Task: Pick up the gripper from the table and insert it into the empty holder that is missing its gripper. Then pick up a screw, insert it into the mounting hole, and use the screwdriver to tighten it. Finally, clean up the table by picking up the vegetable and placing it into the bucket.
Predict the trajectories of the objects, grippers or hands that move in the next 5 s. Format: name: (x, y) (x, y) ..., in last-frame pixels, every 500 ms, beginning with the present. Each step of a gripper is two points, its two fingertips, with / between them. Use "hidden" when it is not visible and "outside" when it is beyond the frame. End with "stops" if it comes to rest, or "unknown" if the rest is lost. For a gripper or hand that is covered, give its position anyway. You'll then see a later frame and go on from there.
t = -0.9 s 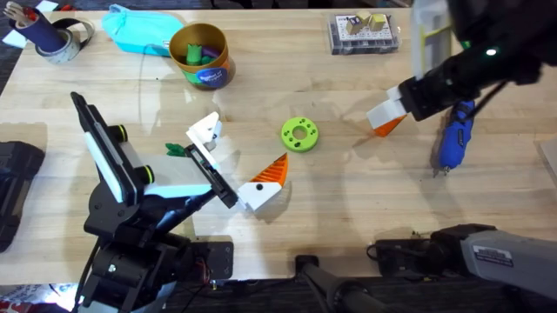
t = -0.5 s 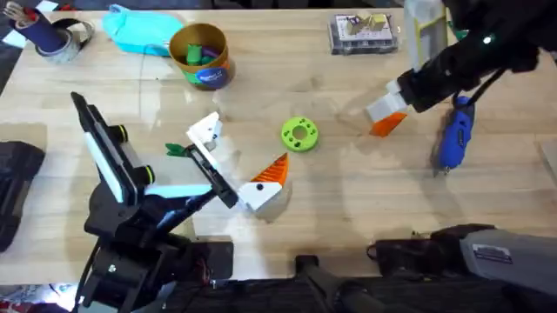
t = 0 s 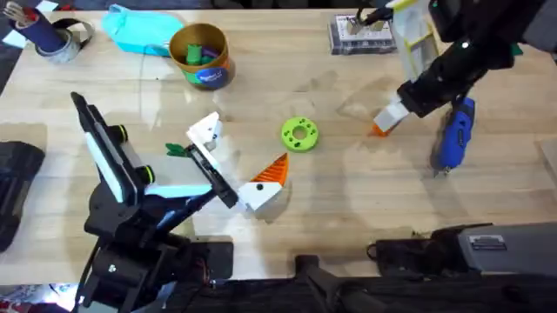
orange gripper finger: (386, 125) (386, 126) (384, 123) (327, 81) (283, 92) (244, 119) (232, 120) (222, 119) (219, 119) (225, 118) (226, 123)
left gripper: (287, 153)/(217, 114) (287, 153)/(217, 114) (287, 153)/(217, 114) (287, 153)/(217, 114) (286, 152)/(216, 114) (286, 151)/(215, 113) (284, 148)/(213, 112) (276, 140)/(204, 109) (274, 138)/(201, 109) (280, 143)/(208, 110) (284, 149)/(212, 111)
right gripper: (373, 132)/(380, 127) (371, 133)/(378, 128) (374, 127)/(381, 128) (318, 79)/(322, 86) (274, 90)/(278, 98) (236, 117)/(242, 126) (224, 118)/(230, 128) (214, 119)/(221, 128) (212, 118)/(218, 127) (218, 119)/(224, 128) (218, 123)/(224, 131)

